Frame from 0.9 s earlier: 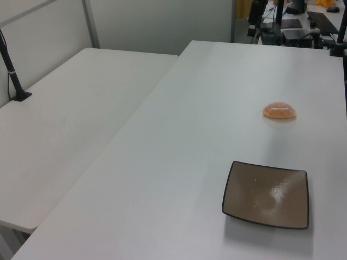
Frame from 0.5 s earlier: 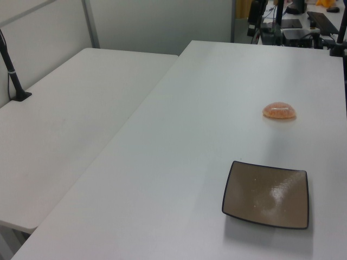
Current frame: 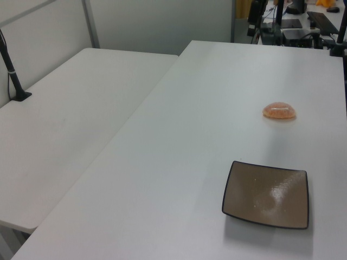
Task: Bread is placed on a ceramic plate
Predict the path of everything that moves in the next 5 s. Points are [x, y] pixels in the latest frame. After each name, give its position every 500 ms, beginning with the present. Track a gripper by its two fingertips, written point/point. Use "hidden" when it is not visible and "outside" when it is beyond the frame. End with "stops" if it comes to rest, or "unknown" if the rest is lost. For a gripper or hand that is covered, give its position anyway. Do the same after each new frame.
oval bread roll: [279, 110] [279, 110] [279, 110] [279, 110] [279, 110] [279, 110] [279, 110] [279, 110] [279, 110] [278, 108] [275, 82]
gripper: [256, 28]/[251, 36] [257, 31]/[251, 39] [271, 52]/[267, 62] [291, 76]/[290, 89] [297, 79]/[300, 92] [288, 86]/[291, 99] [283, 96]/[285, 109] [281, 103]/[284, 116] [281, 107]/[283, 117] [281, 110]/[282, 114] [278, 86]/[278, 89]

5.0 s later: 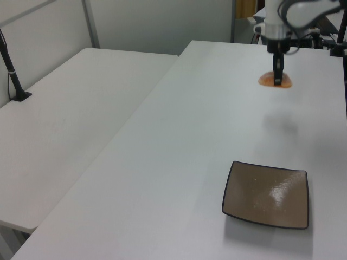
oval bread roll: [275, 80] [275, 63] [276, 74] [281, 103] [277, 146] [269, 182] [266, 195] stops
gripper: [278, 84]/[278, 86] [278, 67]/[278, 69] [279, 78]/[280, 80] [287, 105]/[289, 108] [280, 147]/[283, 151] [270, 187]/[272, 192] [267, 188]/[271, 206] [257, 164]/[261, 185] [261, 80]/[258, 94] [264, 39]/[254, 47] [262, 33]/[256, 41]

